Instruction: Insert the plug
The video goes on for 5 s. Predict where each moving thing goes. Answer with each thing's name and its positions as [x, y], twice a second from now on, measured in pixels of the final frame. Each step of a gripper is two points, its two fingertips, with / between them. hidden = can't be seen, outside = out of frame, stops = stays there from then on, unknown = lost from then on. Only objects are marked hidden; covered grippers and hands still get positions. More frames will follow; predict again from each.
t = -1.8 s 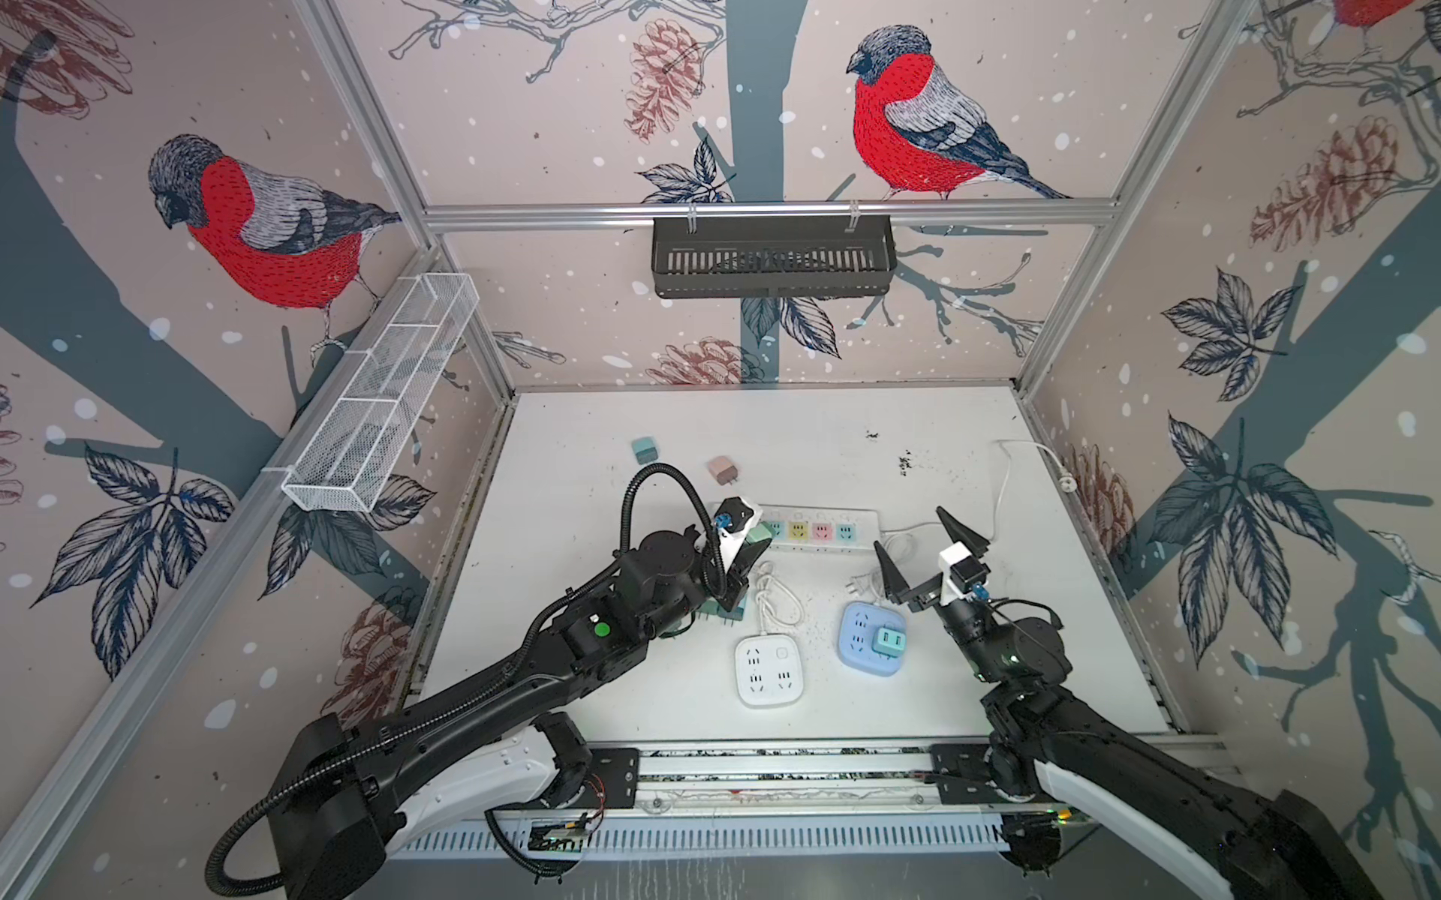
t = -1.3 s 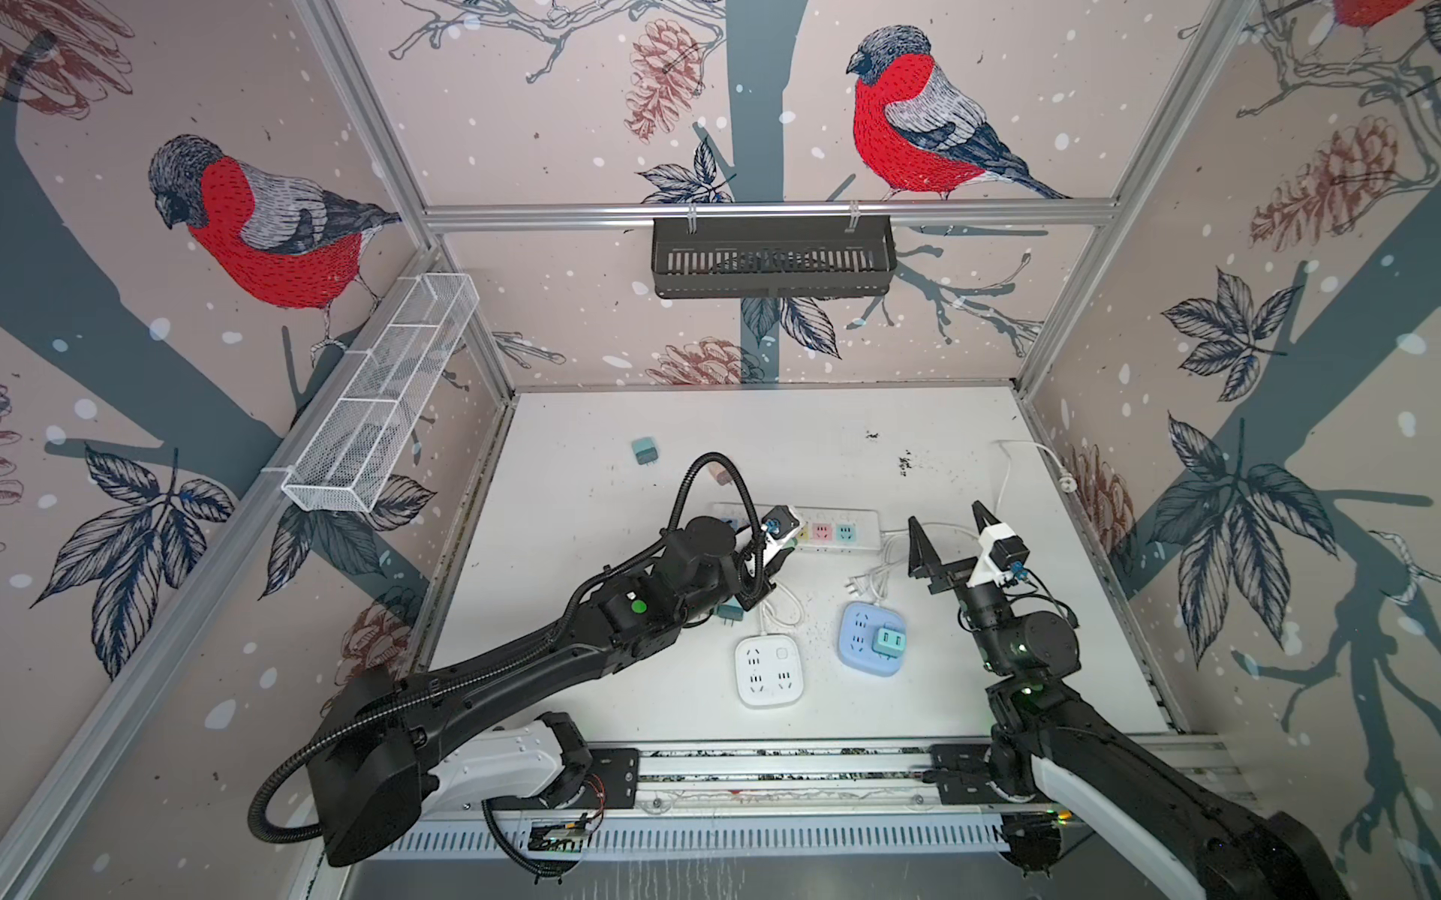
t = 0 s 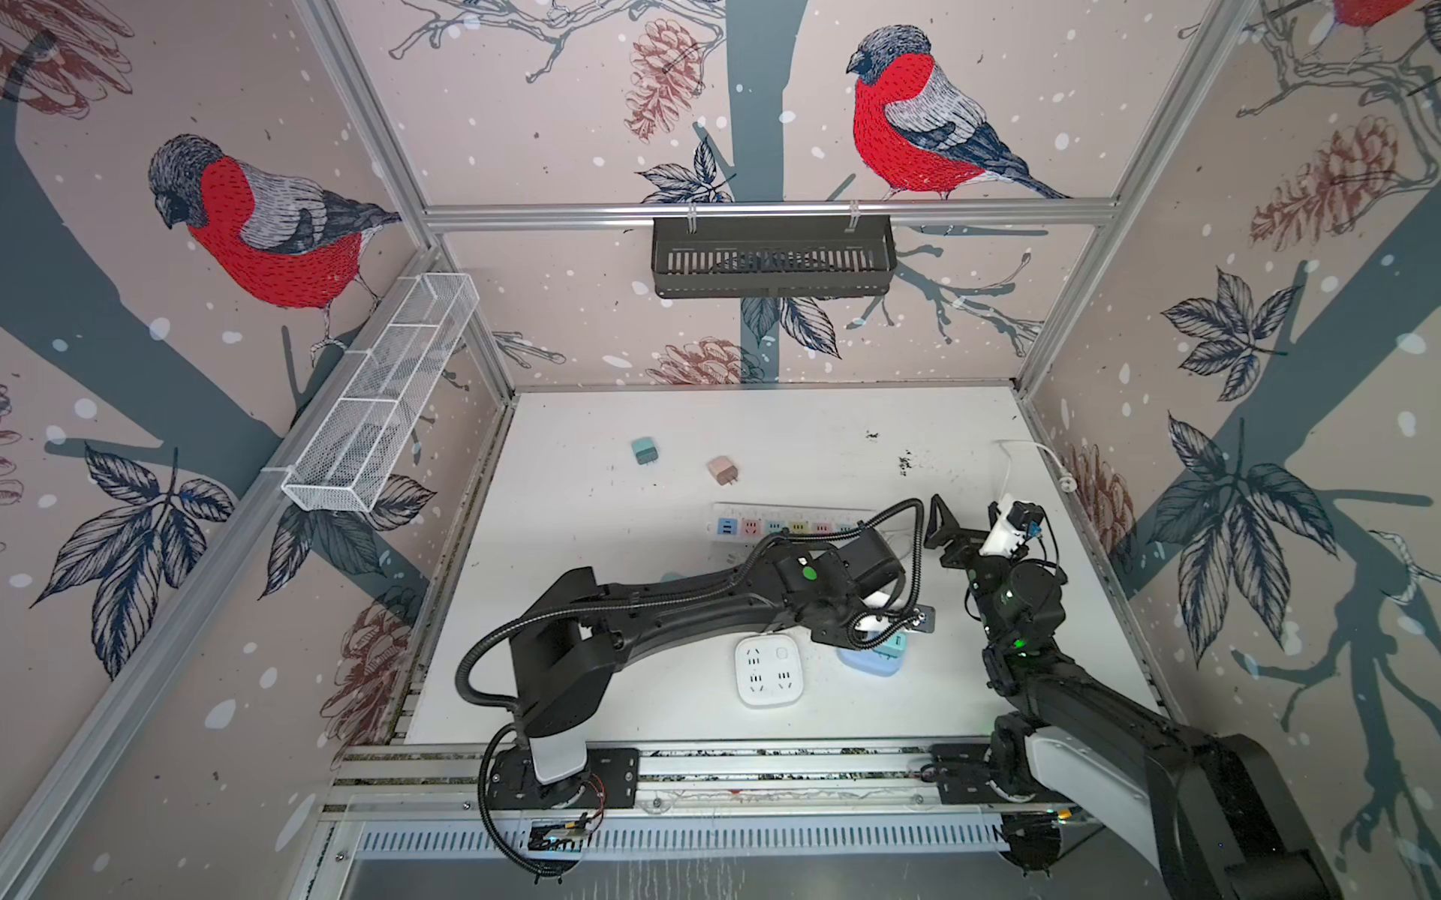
robot's left gripper: [861, 605]/[858, 624] [864, 622]/[860, 639] [869, 627]/[865, 644] [873, 627]/[868, 644] [873, 628]/[869, 645] [873, 629]/[868, 646] [868, 635]/[864, 652] [867, 635]/[864, 651] [875, 636]/[873, 653] [894, 634]/[892, 664] [888, 563]/[897, 633]
robot's right gripper: [936, 497]/[990, 505] [954, 497]/[1005, 511] [955, 497]/[1005, 513] [955, 498]/[1005, 513] [955, 498]/[1005, 514] [956, 498]/[1005, 514] [956, 498]/[1006, 514] [956, 497]/[1006, 514] [956, 498]/[1006, 514] [974, 486]/[1018, 516] [966, 494]/[1008, 521]

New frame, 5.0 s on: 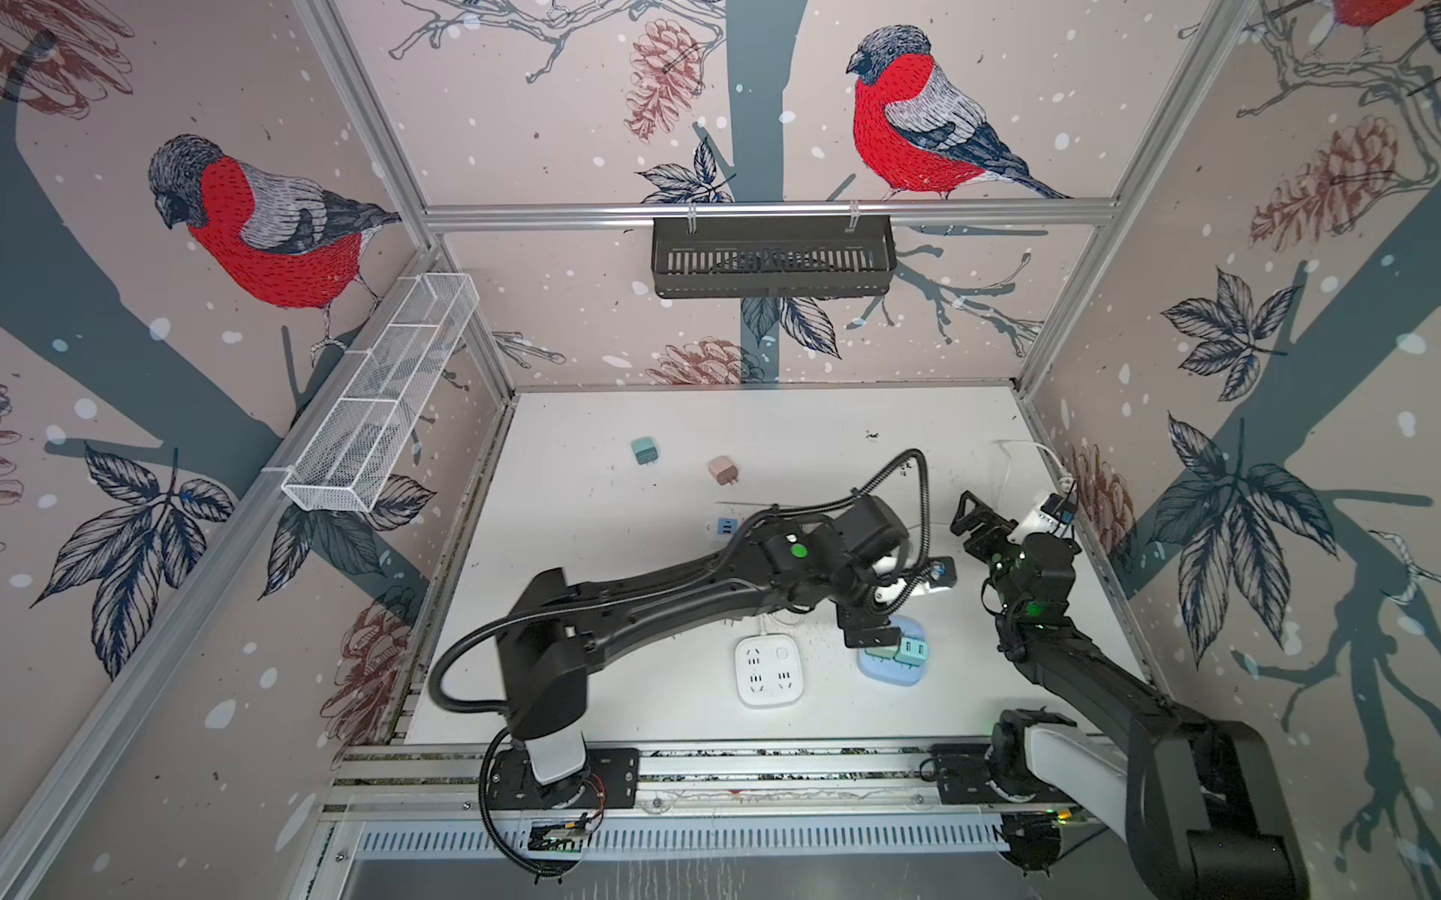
white square power socket: [768, 670] [768, 670] [768, 670] [768, 670] [768, 670] [768, 670] [776, 667] [811, 661] [819, 657] [808, 664] [808, 664]
robot's left gripper: [888, 563]/[897, 634] [651, 501]/[716, 525] [593, 504]/[657, 494] stops
robot's right gripper: [966, 494]/[1008, 521] [878, 465]/[918, 471] [804, 560]/[852, 555] [747, 594]/[793, 583] [740, 603]/[767, 596] [754, 603]/[787, 594] [752, 612]/[777, 604] [792, 603]/[798, 601] [798, 599]/[804, 598] [785, 598]/[801, 595] [758, 603]/[787, 594]

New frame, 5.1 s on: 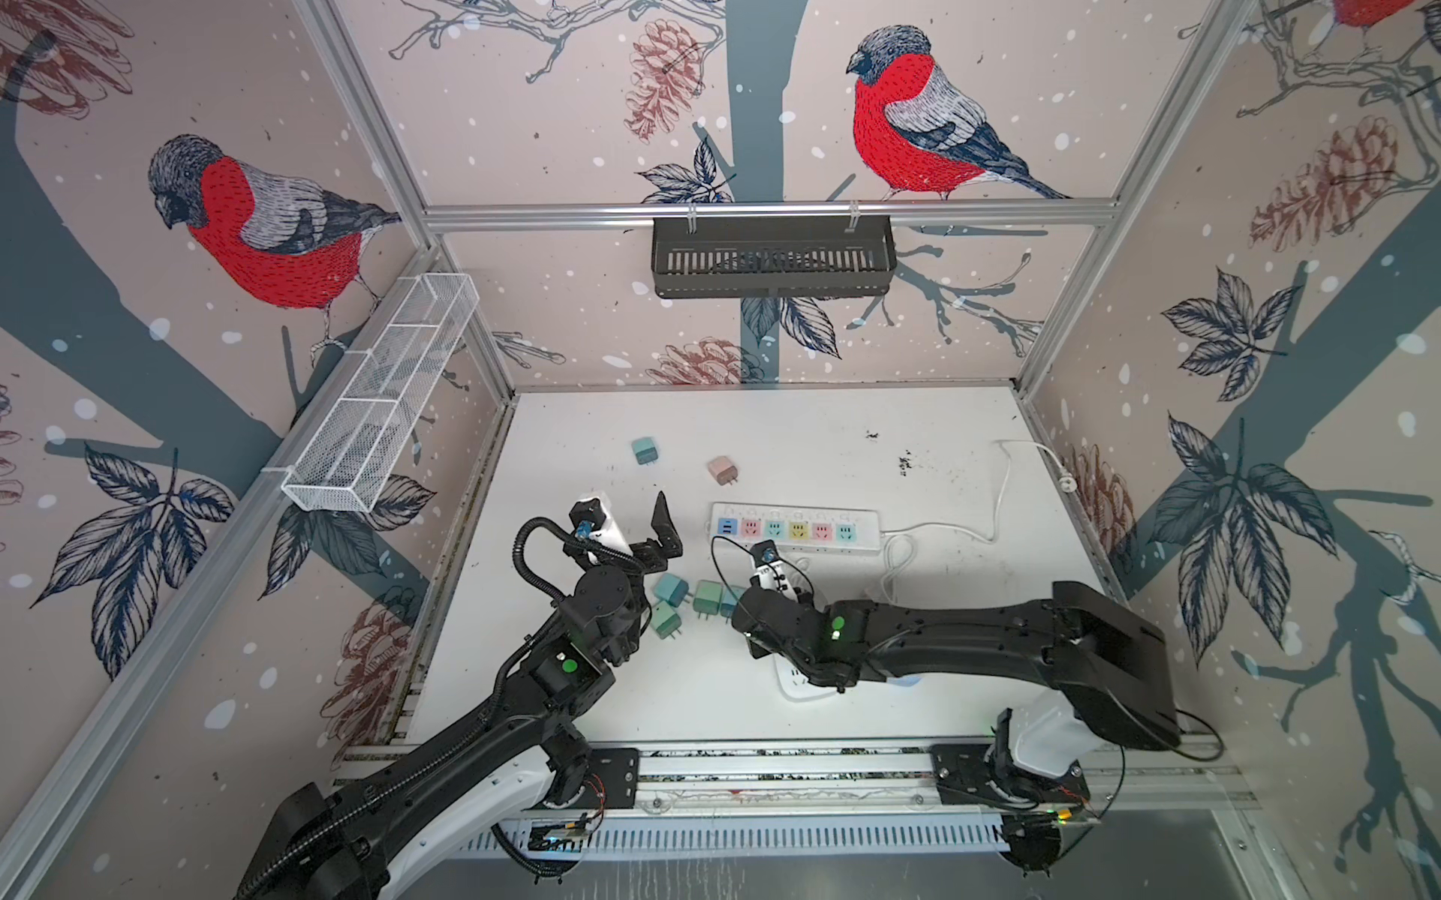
teal plug: [732, 603] hidden hidden hidden hidden hidden hidden [808, 555] [830, 517] [802, 513] [803, 528]
robot's left gripper: [598, 507]/[660, 495] [603, 505]/[665, 495] [602, 504]/[664, 494] [610, 503]/[673, 496] [612, 502]/[674, 495] [610, 502]/[673, 494] [613, 493]/[675, 485] [639, 471]/[699, 464] [637, 485]/[698, 483] [675, 487]/[723, 503] [743, 496]/[775, 527]
robot's right gripper: [744, 608]/[772, 598] [715, 610]/[749, 598] [731, 610]/[765, 598] [724, 608]/[758, 597] [729, 604]/[754, 596] [727, 601]/[754, 593] [741, 597]/[764, 589] [806, 567]/[830, 558] [826, 483]/[851, 465] [790, 515]/[805, 494] [790, 538]/[806, 515]

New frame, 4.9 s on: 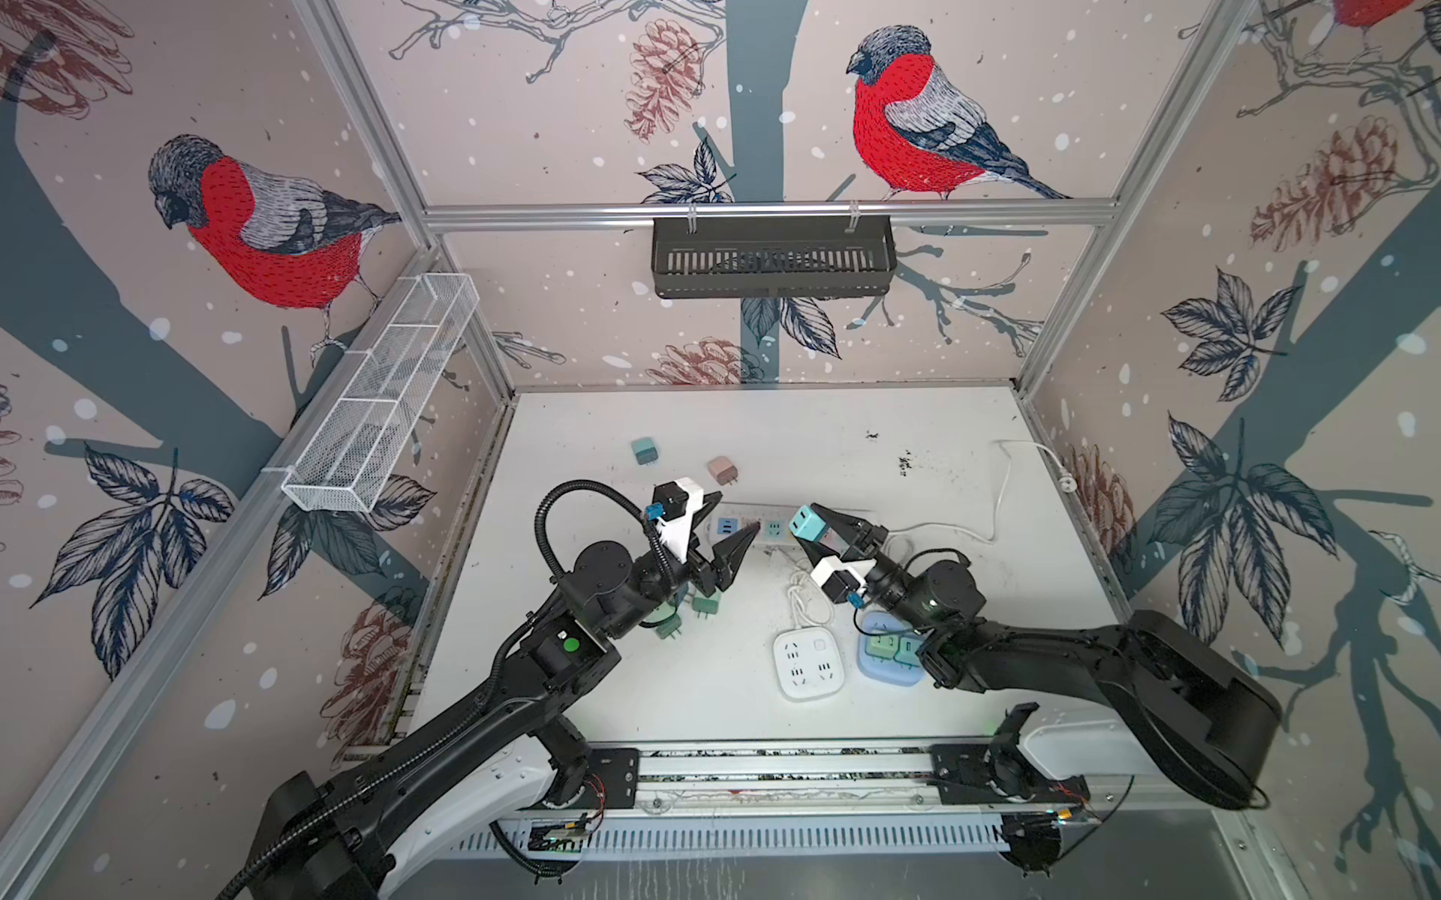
teal plug: [806, 524] [795, 538] [802, 533] [802, 533] [786, 522] [737, 488] hidden hidden [822, 637] hidden hidden
robot's left gripper: [722, 495]/[758, 524] [777, 510]/[804, 545] [784, 510]/[810, 545] [805, 524]/[816, 540] [791, 517]/[802, 532] [730, 483]/[747, 495] [754, 512]/[762, 529] [791, 569]/[797, 588] [839, 630]/[845, 648] stops
robot's right gripper: [794, 529]/[811, 507] [783, 548]/[797, 524] [789, 543]/[806, 520] [791, 544]/[807, 521] [781, 556]/[819, 504] [810, 533]/[855, 481] [844, 507]/[896, 463] [878, 491]/[937, 459] [901, 457]/[965, 434] [921, 440]/[976, 434] [919, 444]/[971, 438]

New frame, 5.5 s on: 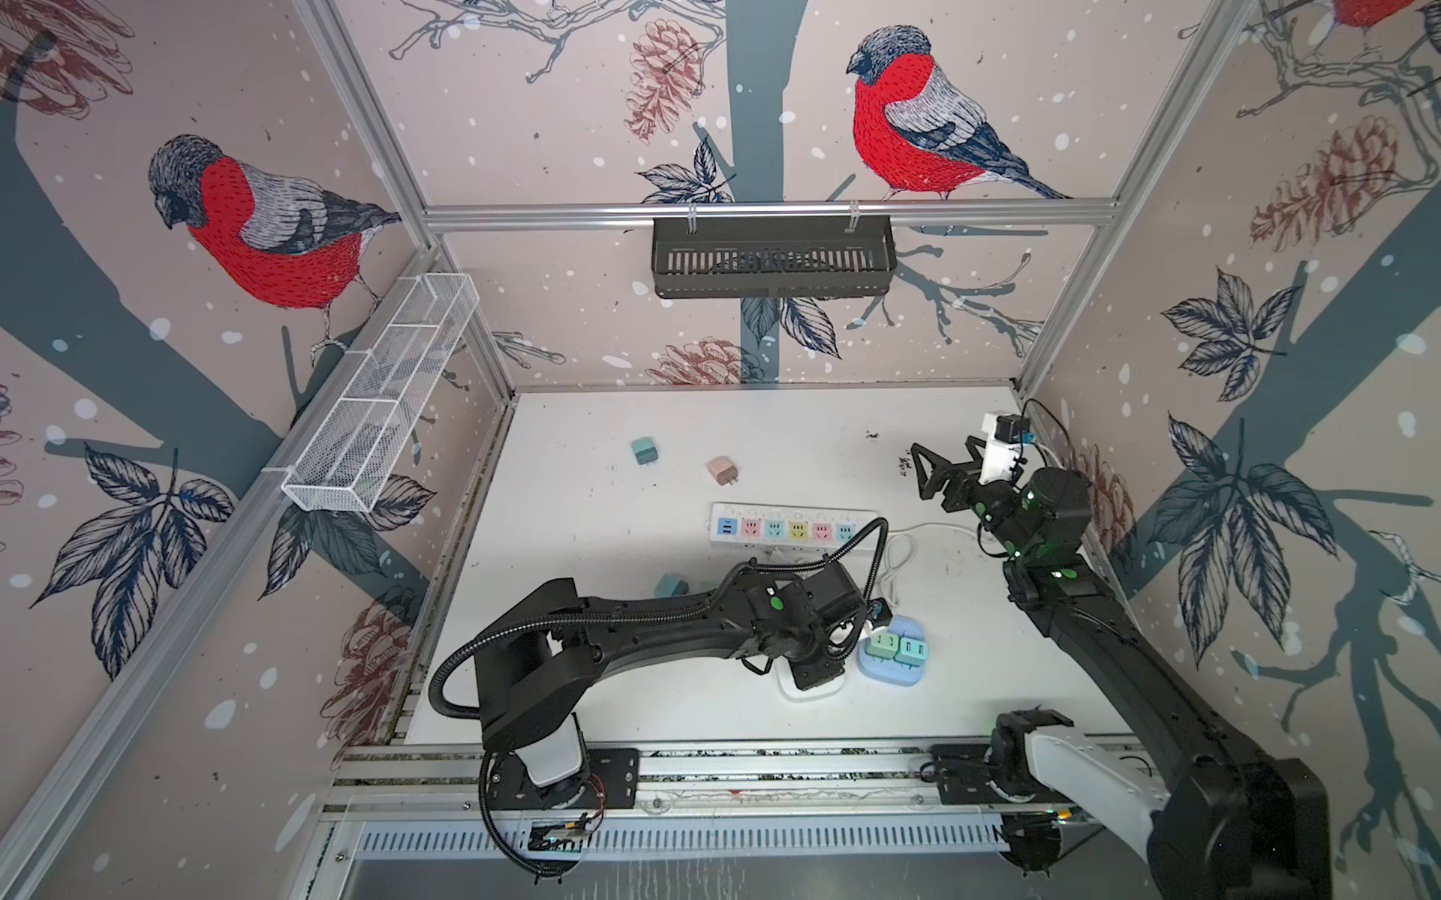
robot's left gripper: [828, 651]/[834, 669] [829, 649]/[836, 667] [829, 649]/[836, 666] [824, 652]/[830, 669] [828, 654]/[835, 671] [831, 653]/[838, 670] [823, 577]/[854, 643] [649, 487]/[713, 503] [592, 504]/[652, 492] [578, 522]/[636, 504] [566, 528]/[618, 503]
robot's right gripper: [915, 446]/[966, 440] [913, 446]/[964, 440] [913, 446]/[964, 439] [912, 447]/[963, 440] [915, 446]/[965, 440] [915, 446]/[967, 440] [929, 438]/[982, 441] [969, 416]/[1007, 446] [951, 434]/[988, 449] [758, 539]/[810, 529] [727, 573]/[772, 563]

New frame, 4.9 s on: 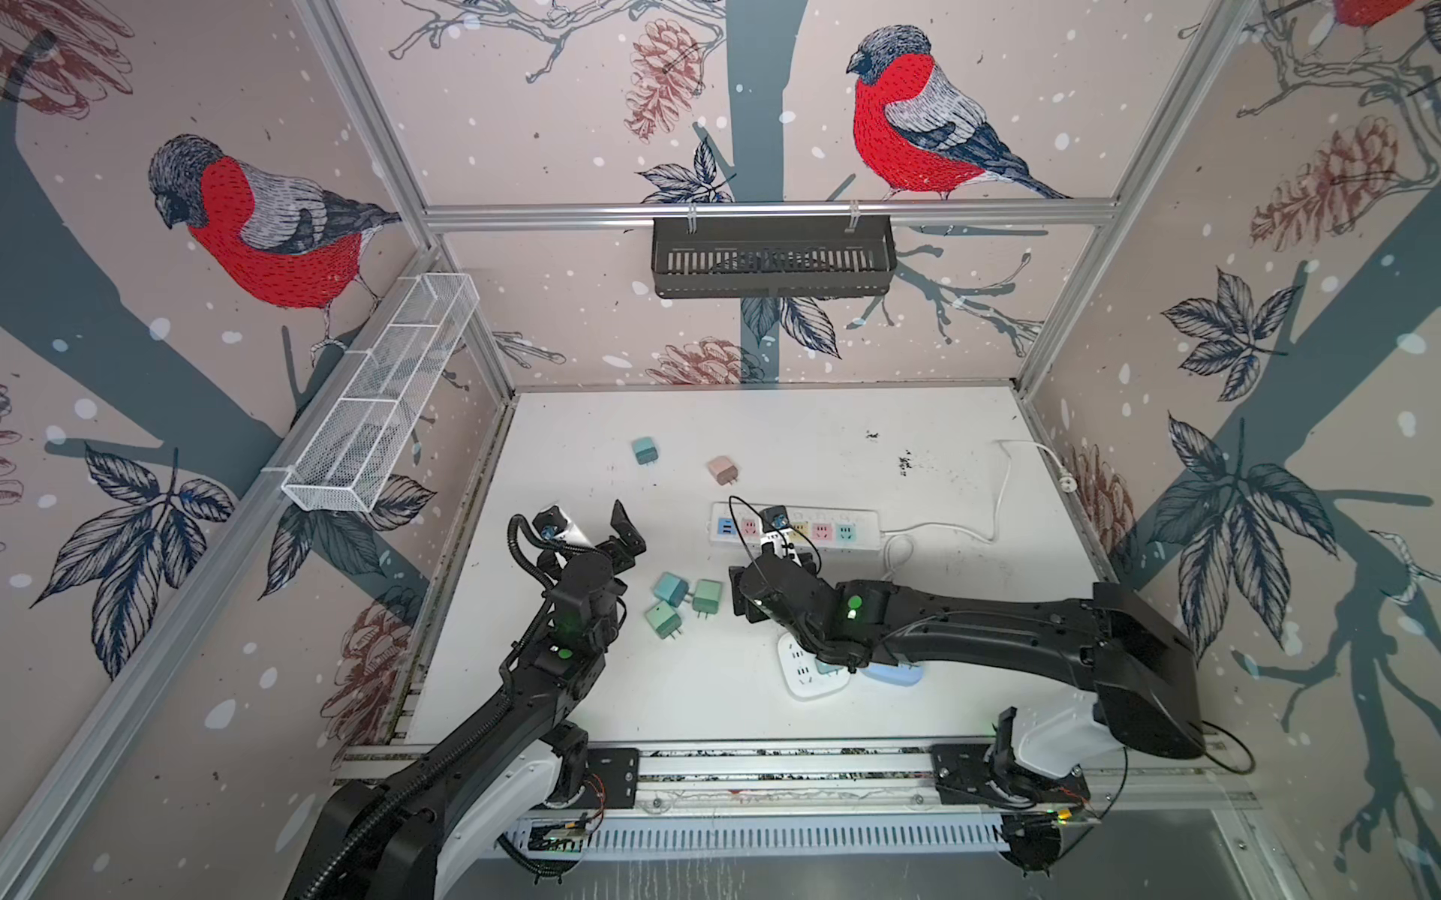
green plug: [707, 596] [707, 596] [707, 596] hidden hidden hidden hidden hidden [822, 486] [823, 529] [824, 556]
robot's left gripper: [564, 529]/[616, 504] [573, 524]/[625, 500] [579, 521]/[631, 498] [580, 521]/[632, 499] [582, 521]/[634, 499] [583, 520]/[635, 498] [583, 514]/[635, 494] [616, 500]/[663, 494] [640, 500]/[683, 504] [699, 509]/[732, 529] [744, 514]/[772, 542]
robot's right gripper: [730, 570]/[777, 559] [711, 576]/[751, 567] [704, 581]/[742, 572] [690, 589]/[726, 579] [701, 596]/[734, 587] [703, 596]/[724, 589] [744, 561]/[768, 553] [783, 467]/[810, 454] [803, 495]/[827, 475] [811, 556]/[829, 532] [808, 571]/[823, 546]

